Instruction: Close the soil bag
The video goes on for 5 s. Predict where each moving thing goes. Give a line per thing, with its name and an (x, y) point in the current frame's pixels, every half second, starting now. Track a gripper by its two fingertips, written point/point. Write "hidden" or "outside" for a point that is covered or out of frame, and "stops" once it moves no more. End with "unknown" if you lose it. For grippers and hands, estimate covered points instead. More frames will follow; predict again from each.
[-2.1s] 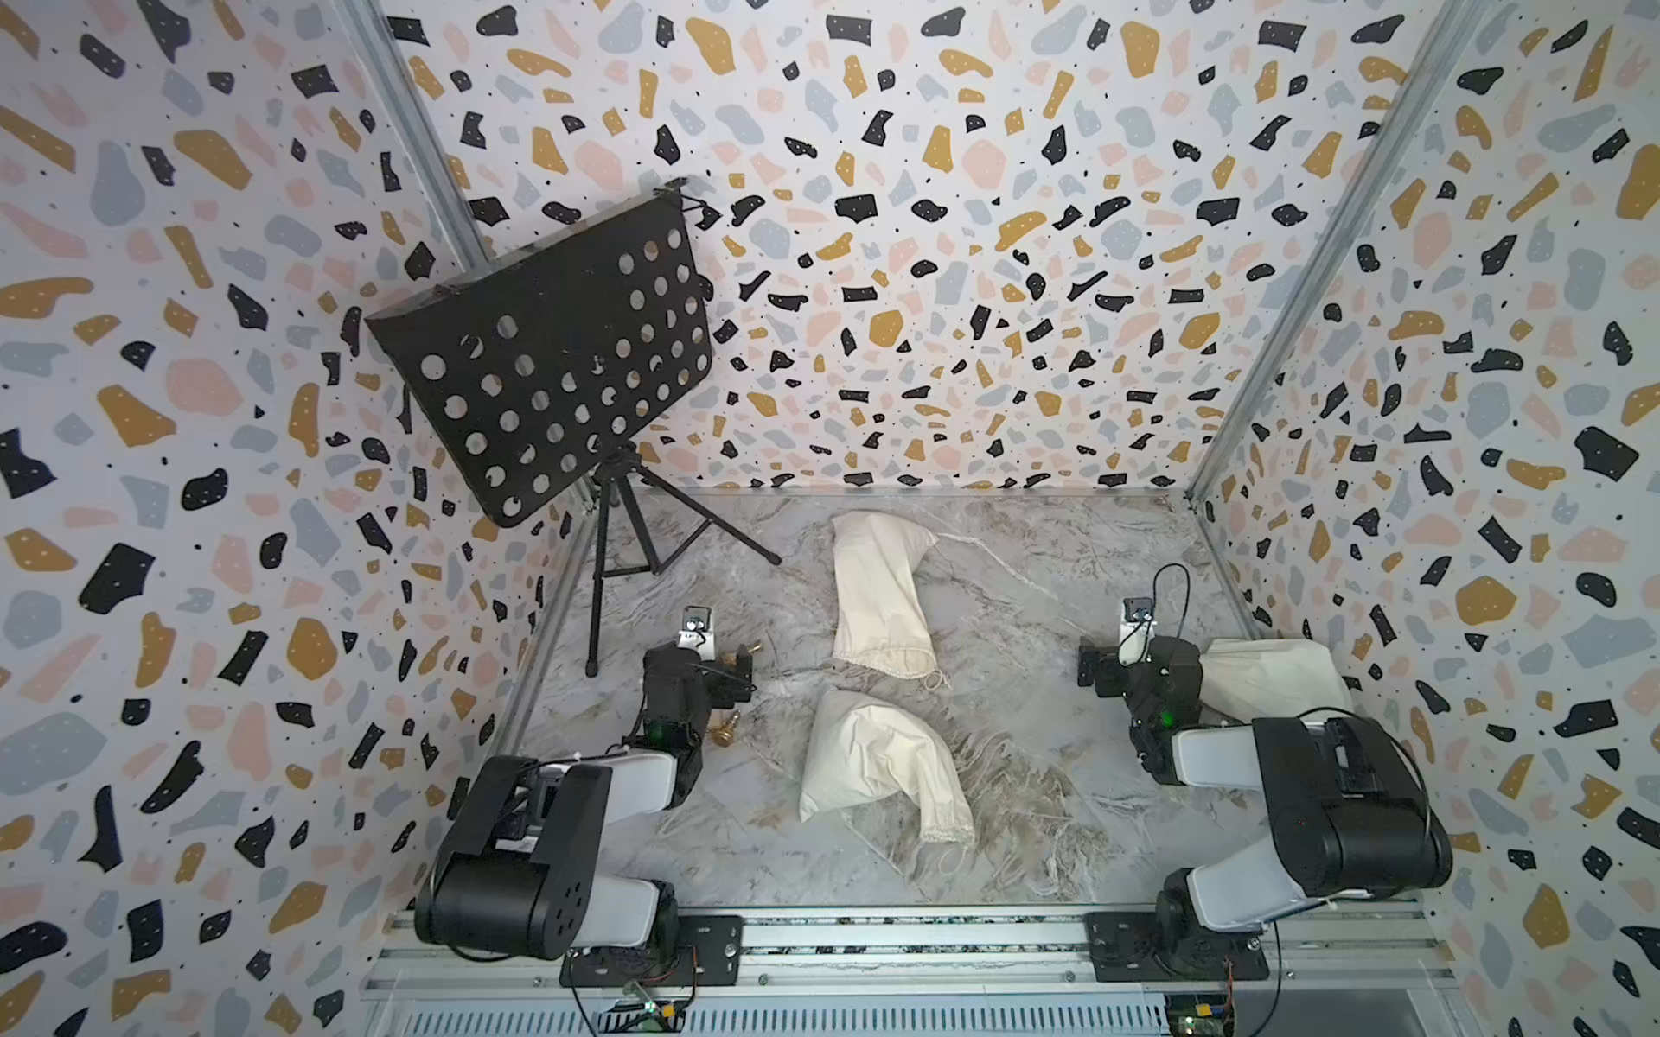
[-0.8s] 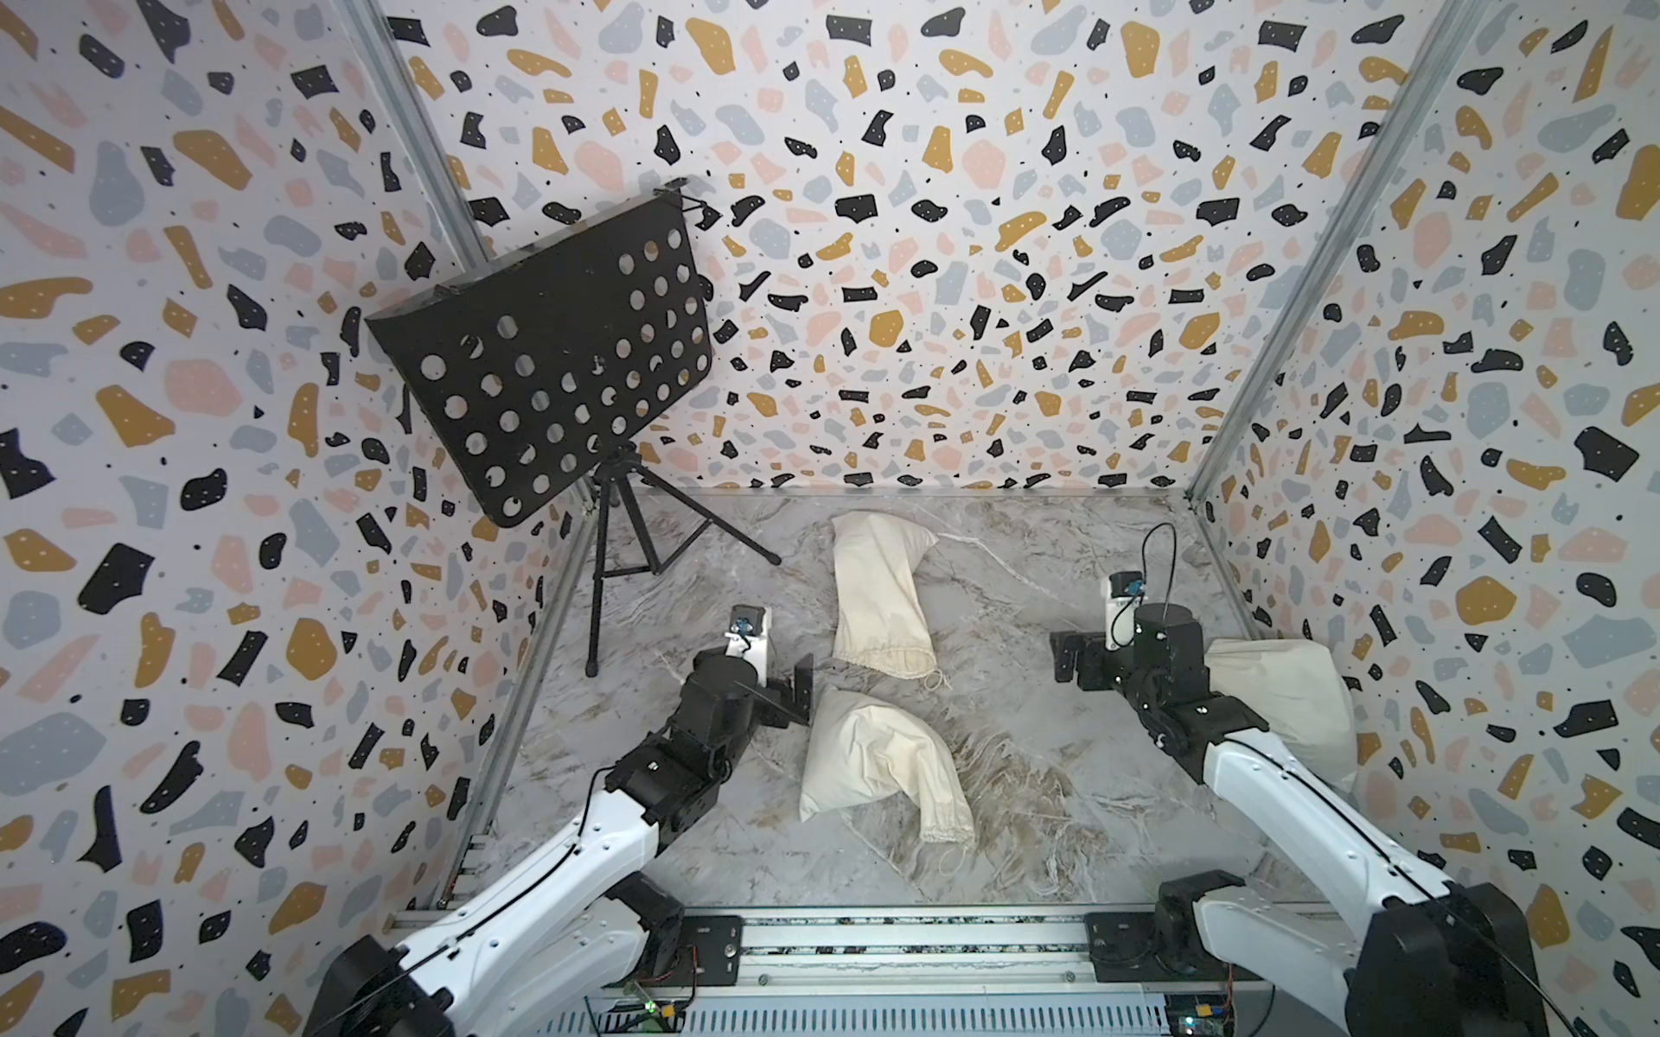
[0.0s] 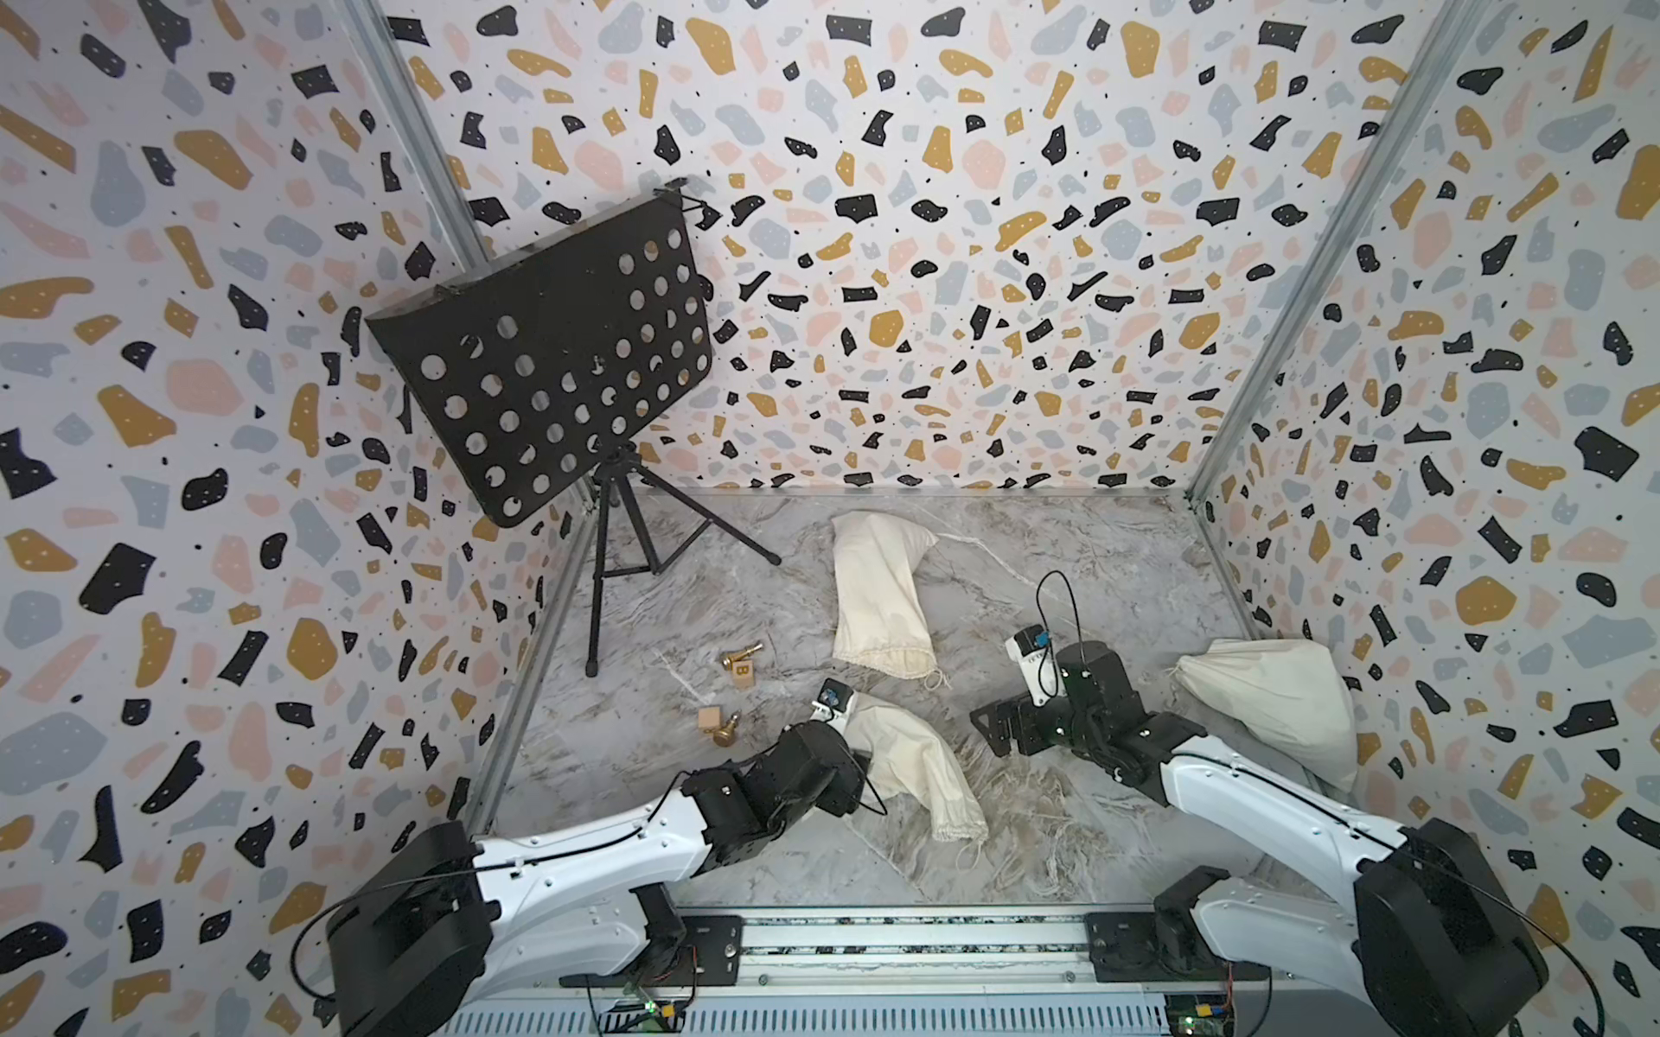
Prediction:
cream drawstring soil bag: (895, 760) (878, 729) (871, 684) stops
robot's left gripper: (824, 738)/(867, 758) (819, 696)/(836, 702) (817, 659)/(831, 663) (818, 659)/(831, 662) (818, 659)/(830, 662) (814, 662)/(826, 666) (749, 608)/(811, 621) (818, 616)/(881, 670) (847, 639)/(880, 669) (849, 641)/(850, 642) (843, 641)/(844, 642)
robot's right gripper: (971, 718)/(1022, 699) (969, 735)/(1014, 710) (947, 776)/(986, 745) (903, 801)/(946, 760) (914, 767)/(943, 747) (955, 737)/(957, 736) (922, 648)/(924, 646) (899, 632)/(901, 630) (906, 634)/(907, 632) (920, 649)/(929, 638) (919, 657)/(932, 640)

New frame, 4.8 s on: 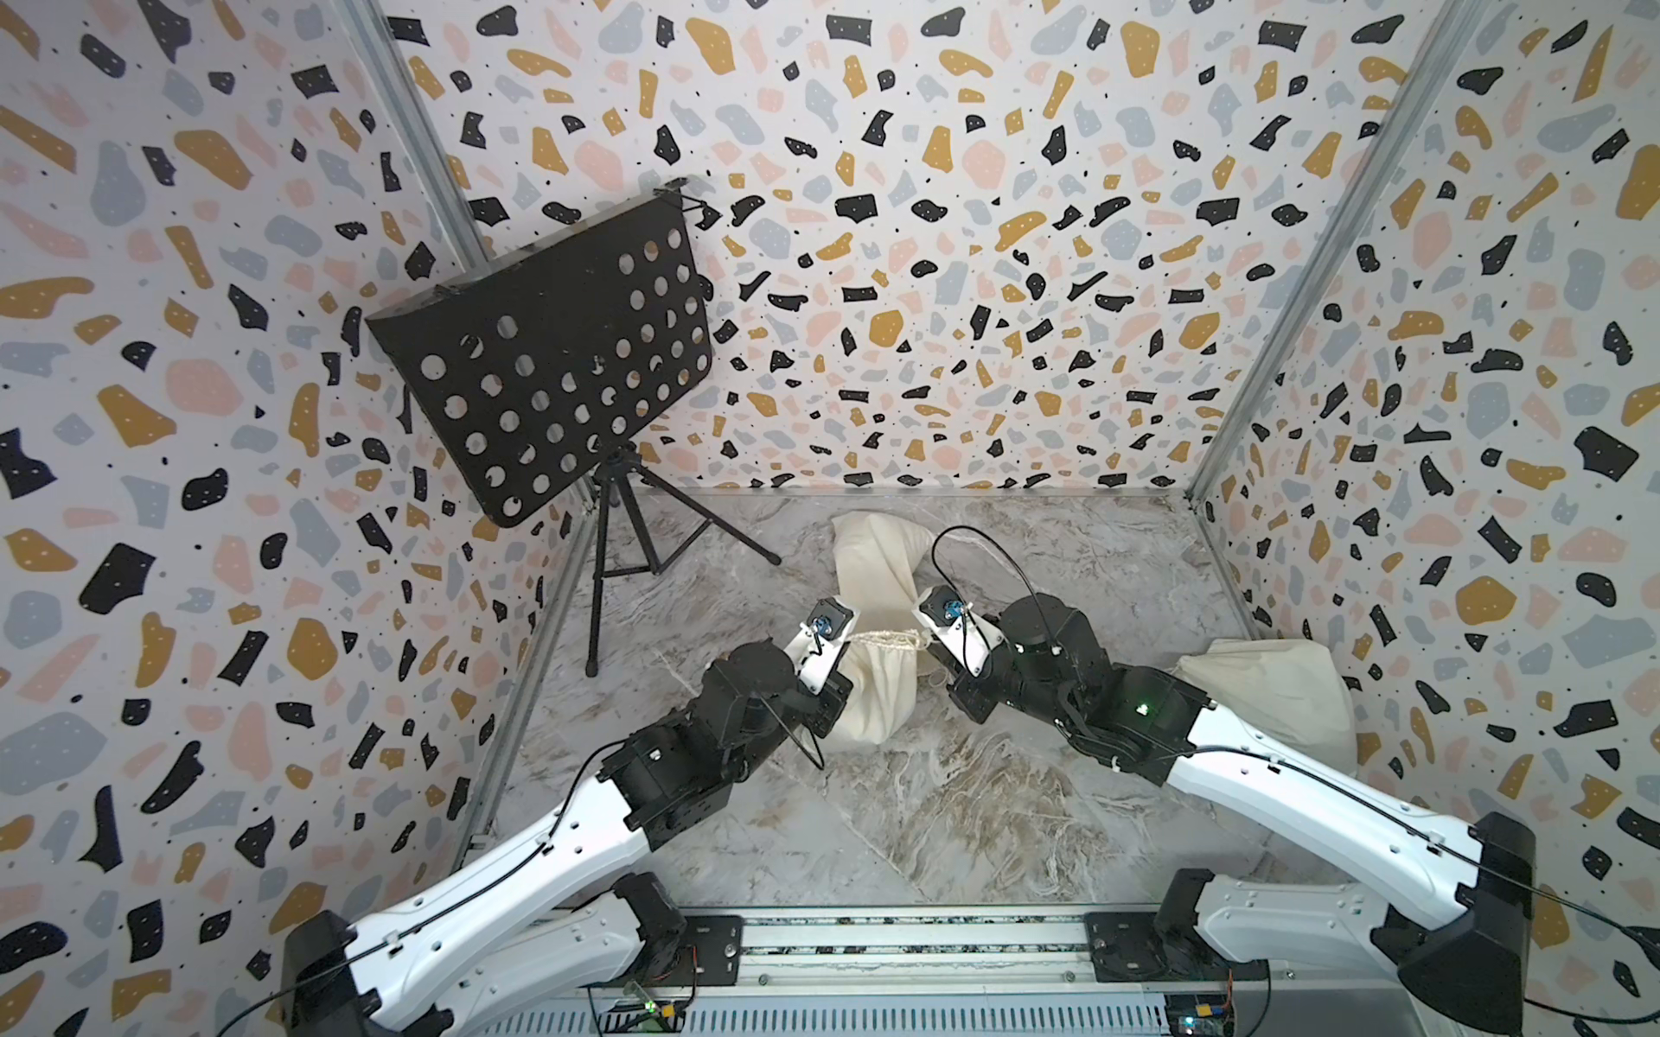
cream drawstring soil bag: (864, 692) (864, 692) (861, 683) (861, 675) (861, 670) (859, 665) (860, 647) (837, 644) (824, 657) (826, 655) (854, 653)
robot's left gripper: (843, 641)/(844, 642) (842, 640)/(846, 643) (803, 614)/(825, 625) (816, 574)/(874, 613) (891, 545)/(932, 583) (873, 566)/(888, 577) (840, 586)/(859, 597) (798, 595)/(813, 603) (782, 594)/(836, 626) (864, 570)/(890, 597) (843, 588)/(863, 608)
robot's right gripper: (927, 648)/(933, 640) (917, 655)/(920, 651) (964, 598)/(966, 596) (917, 541)/(918, 540) (915, 545)/(916, 543) (967, 545)/(968, 544) (1038, 552)/(1040, 550) (1056, 561)/(1058, 559) (944, 520)/(945, 519) (950, 515)/(951, 514) (996, 518)/(997, 516)

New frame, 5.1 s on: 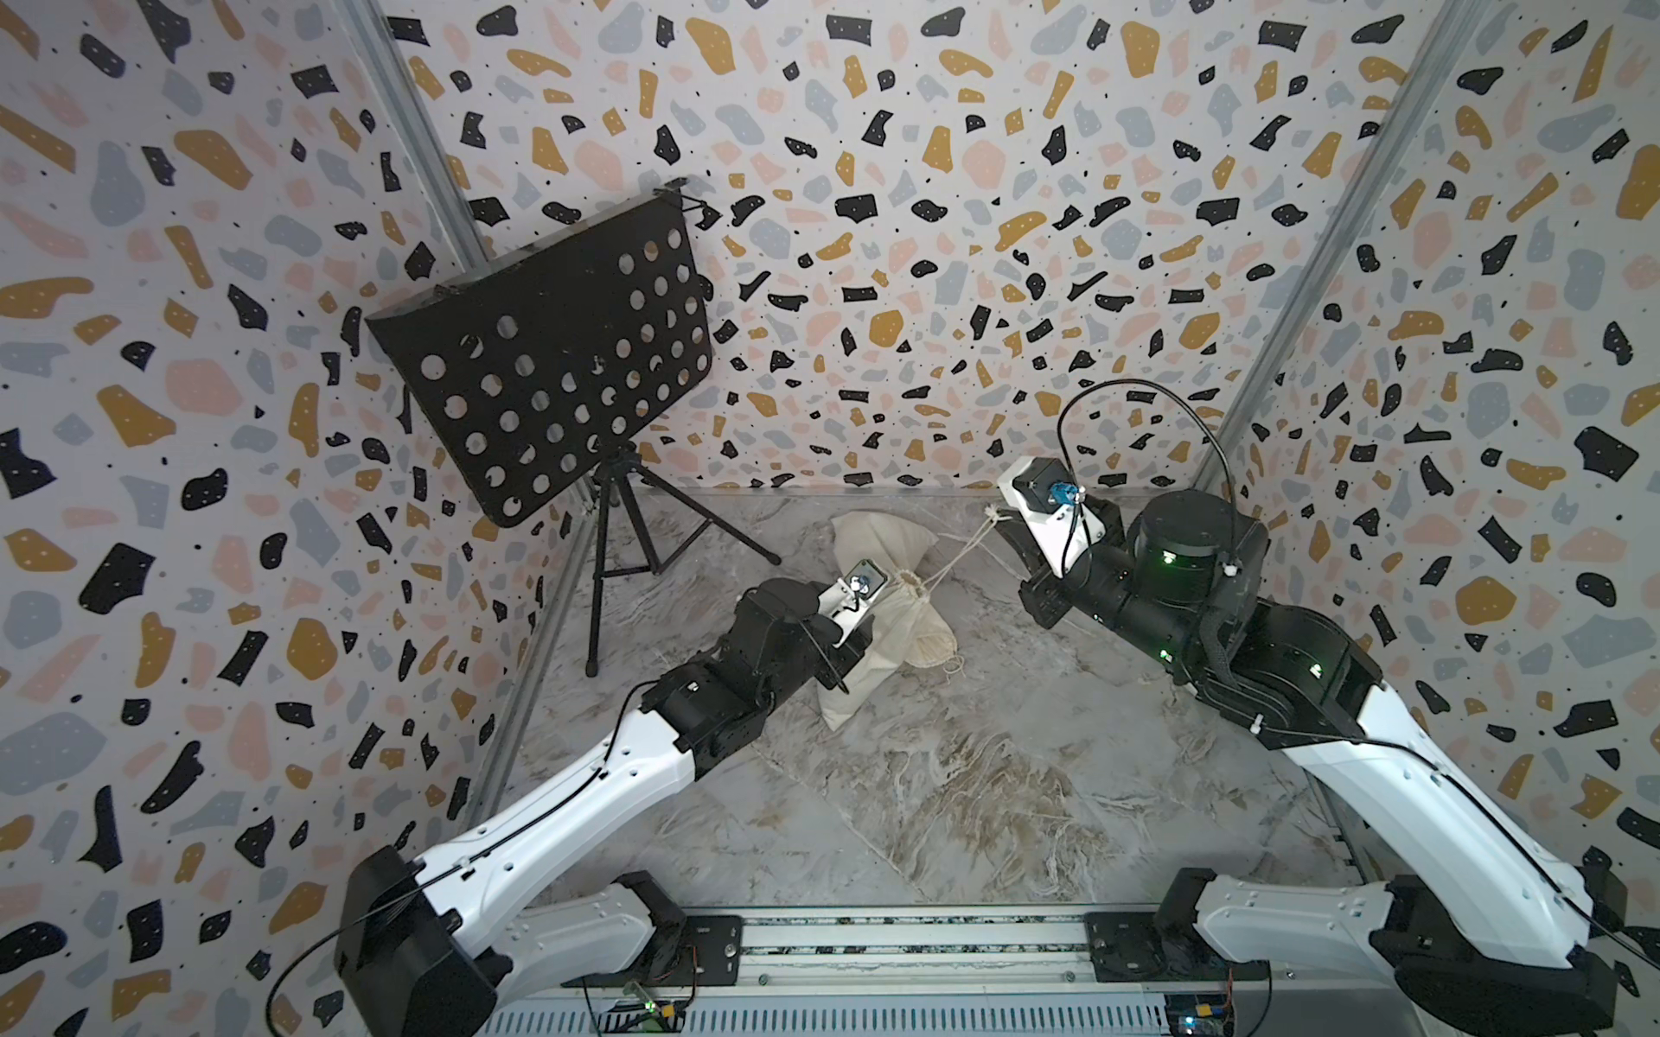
cream drawstring soil bag: (861, 653) (861, 653) (859, 653) (856, 653) (853, 653) (830, 640) (786, 671) stops
robot's left gripper: (843, 590)/(872, 619) (913, 551)/(949, 608) (944, 574)/(951, 588) (930, 575)/(934, 582) (892, 580)/(899, 588) (827, 561)/(829, 563) (797, 606)/(799, 607) (819, 629)/(821, 630) (820, 626)/(822, 627) (796, 616)/(803, 620) (805, 608)/(850, 639)
robot's right gripper: (995, 518)/(996, 516) (986, 521)/(988, 520) (989, 522)/(991, 520) (1008, 542)/(1009, 540) (1034, 549)/(1036, 547) (1027, 550)/(1028, 549) (991, 680)/(995, 676) (902, 689)/(945, 637) (854, 644)/(878, 617) (913, 617)/(915, 615) (928, 606)/(929, 605)

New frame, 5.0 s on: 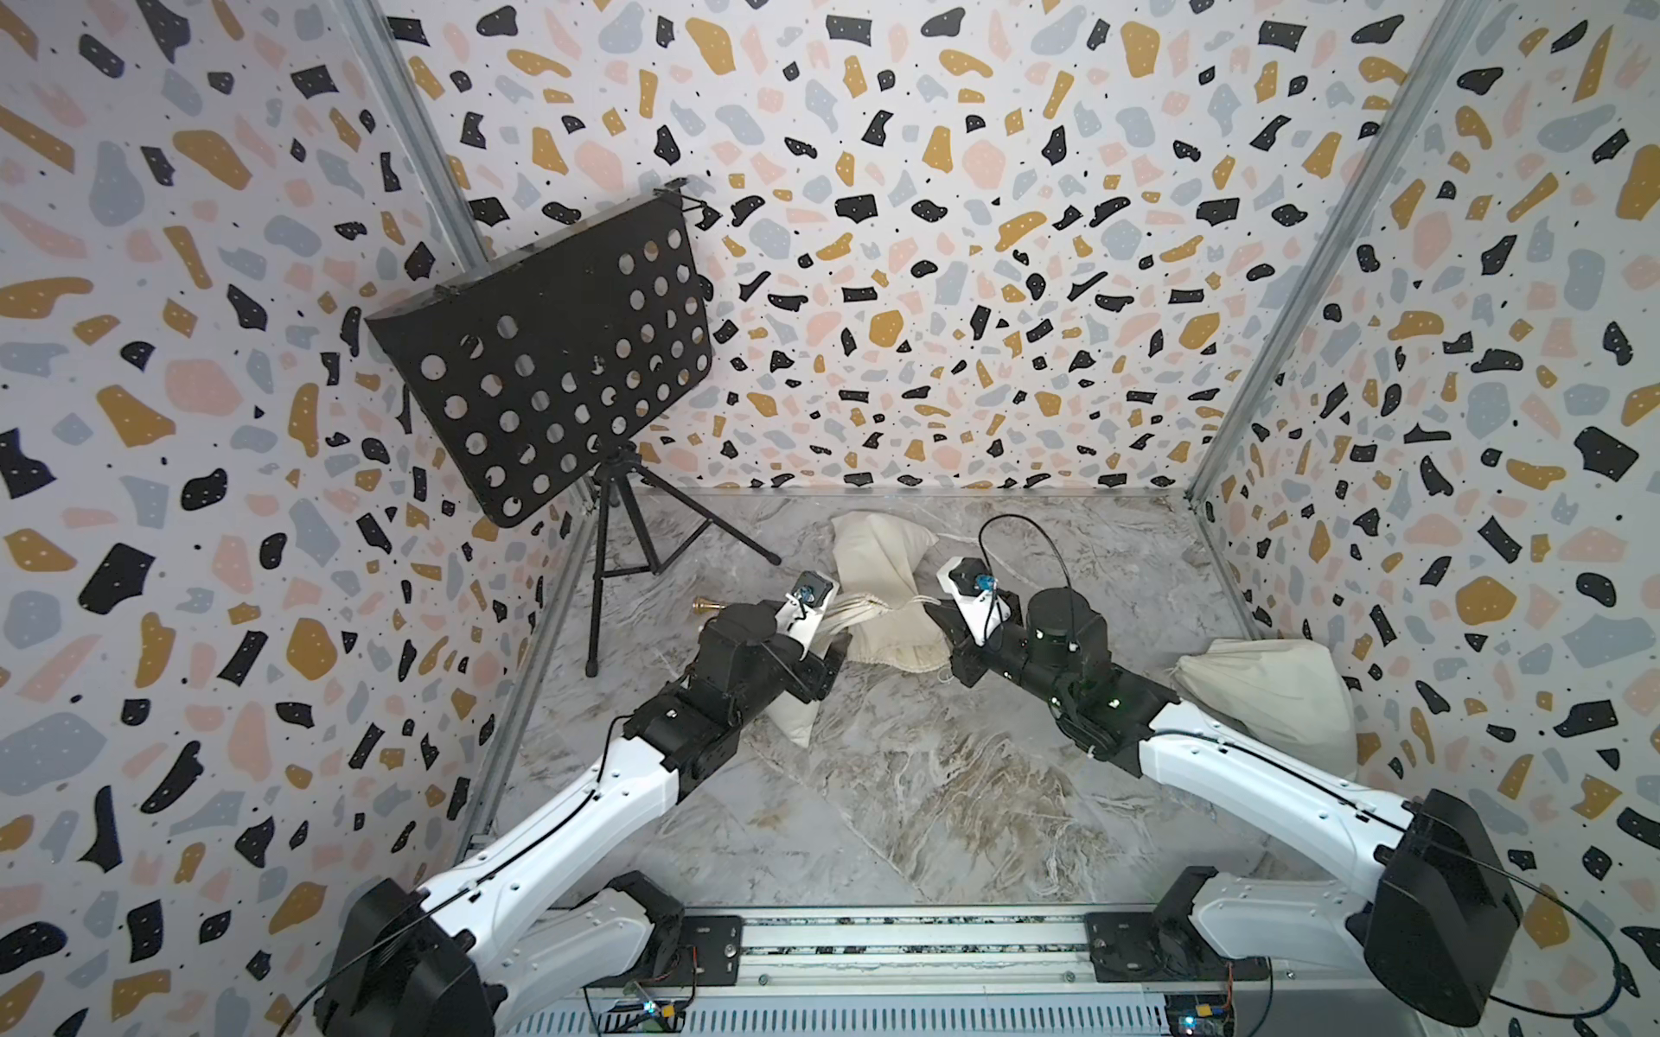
cream drawstring soil bag: (794, 674) (814, 674) (822, 674) (824, 674) (833, 677) (838, 677) stops
small brass piece: (713, 607) (718, 588) (731, 573) (749, 562) (765, 557) stops
robot's left gripper: (805, 608)/(850, 639) (882, 605)/(912, 650) (916, 606)/(931, 641) (943, 608)/(948, 620) (960, 624)/(960, 625) (969, 638)/(970, 639) (969, 640)/(970, 647) (968, 639)/(969, 646) (969, 637)/(972, 646) (966, 636)/(969, 647) (878, 643)/(881, 650)
robot's right gripper: (928, 606)/(929, 605) (934, 622)/(935, 621) (941, 615)/(943, 613) (939, 619)/(940, 618) (972, 631)/(973, 630) (986, 644)/(987, 643) (1005, 649)/(1006, 648) (1015, 653)/(1016, 652) (1037, 663)/(1038, 662) stops

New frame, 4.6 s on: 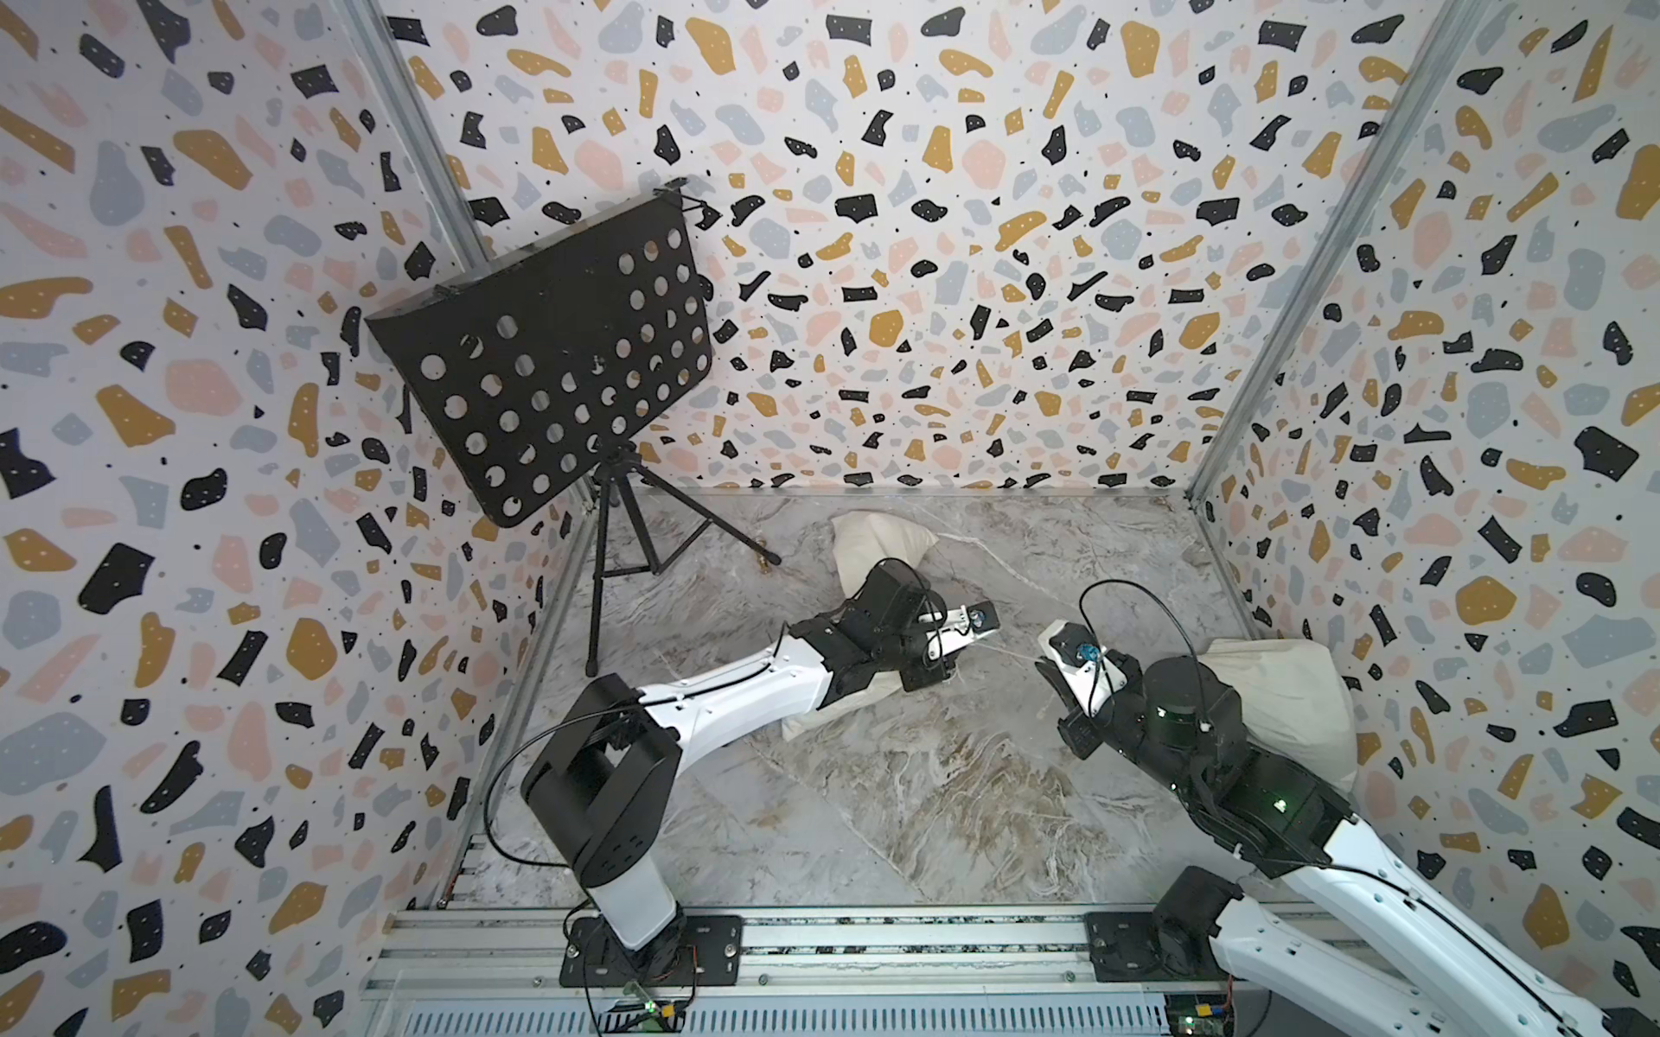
cream drawstring soil bag: (853, 677) (846, 676) (838, 674) (841, 671) (843, 670) (847, 674) (856, 677) (858, 677) (857, 681) (850, 685) (806, 658)
robot's left gripper: (951, 636)/(955, 647) (861, 638)/(867, 649) (848, 620)/(879, 668) (899, 582)/(915, 613) (932, 579)/(936, 590) (934, 607)/(934, 607) (938, 613)/(940, 620) (947, 612)/(950, 621) (907, 637)/(913, 650) (866, 656)/(868, 658) (795, 616)/(796, 617)
robot's right gripper: (1041, 662)/(1043, 660) (1027, 652)/(1029, 650) (947, 584)/(948, 582) (930, 577)/(931, 575) (931, 579)/(932, 577) (961, 598)/(962, 597) (974, 605)/(975, 603) (991, 607)/(993, 606) (1016, 603)/(1017, 601) (1003, 609)/(1005, 608) (938, 675)/(971, 640)

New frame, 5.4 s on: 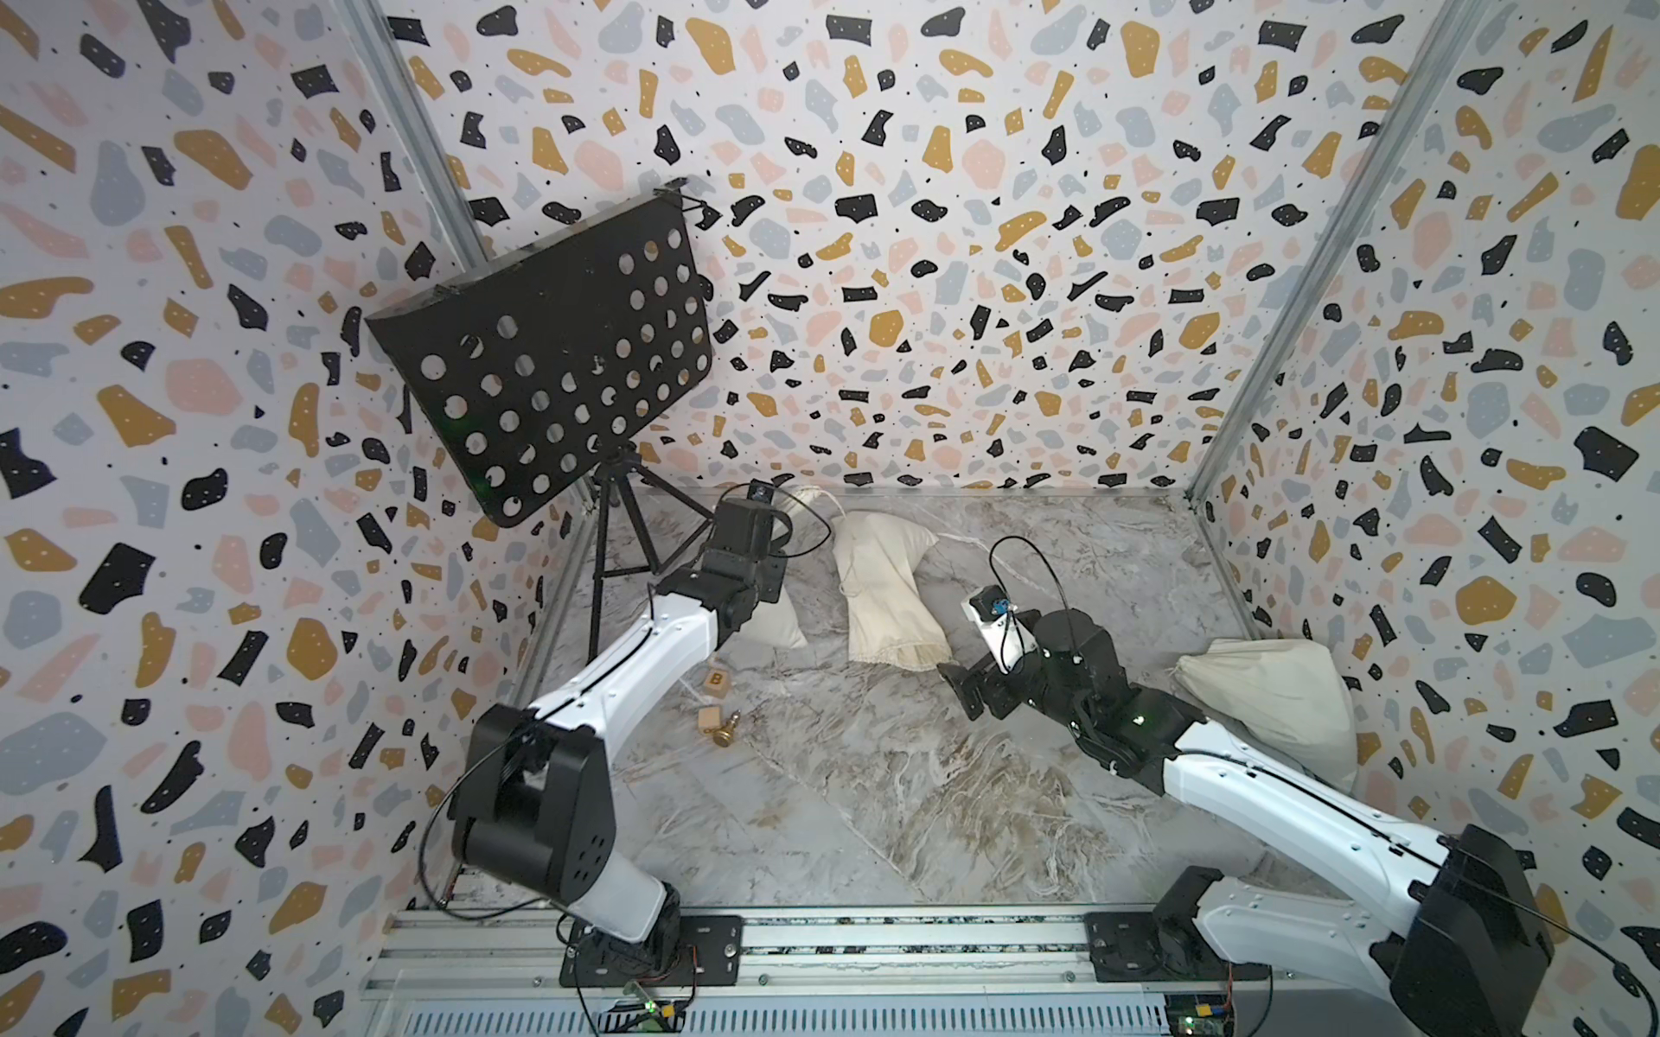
cream drawstring soil bag: (890, 591) (890, 591) (890, 591) (894, 593) (915, 616) (924, 628) (918, 642) (874, 703) (840, 684) (833, 666) (814, 607)
robot's left gripper: (749, 556)/(751, 556) (713, 542)/(777, 553) (707, 573)/(777, 585) (770, 598)/(831, 629) (866, 616)/(911, 679) (939, 648)/(971, 715) (939, 646)/(940, 648) (853, 613)/(854, 614) (822, 614)/(823, 615) (805, 604)/(807, 605) (807, 606)/(808, 607)
robot's right gripper: (940, 665)/(994, 624) (935, 670)/(987, 634) (930, 680)/(968, 659) (946, 656)/(947, 655) (971, 636)/(972, 636) (983, 651)/(984, 650) (990, 647)/(992, 646) (918, 614)/(920, 611) (926, 635)/(956, 600) (866, 669)/(893, 631) (824, 612)/(859, 586)

